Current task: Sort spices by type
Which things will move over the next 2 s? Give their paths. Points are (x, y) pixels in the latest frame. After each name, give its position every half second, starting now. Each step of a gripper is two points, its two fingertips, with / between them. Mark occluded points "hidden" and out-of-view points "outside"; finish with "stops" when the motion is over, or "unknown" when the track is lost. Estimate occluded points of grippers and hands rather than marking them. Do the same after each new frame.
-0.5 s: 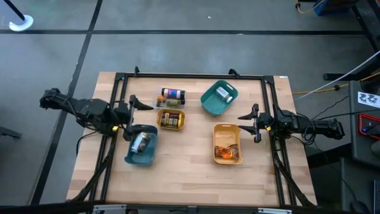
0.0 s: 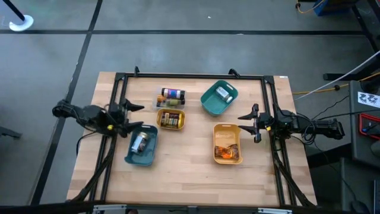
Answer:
robot's left gripper: (144, 107)/(143, 122) (147, 105)/(150, 118) stops

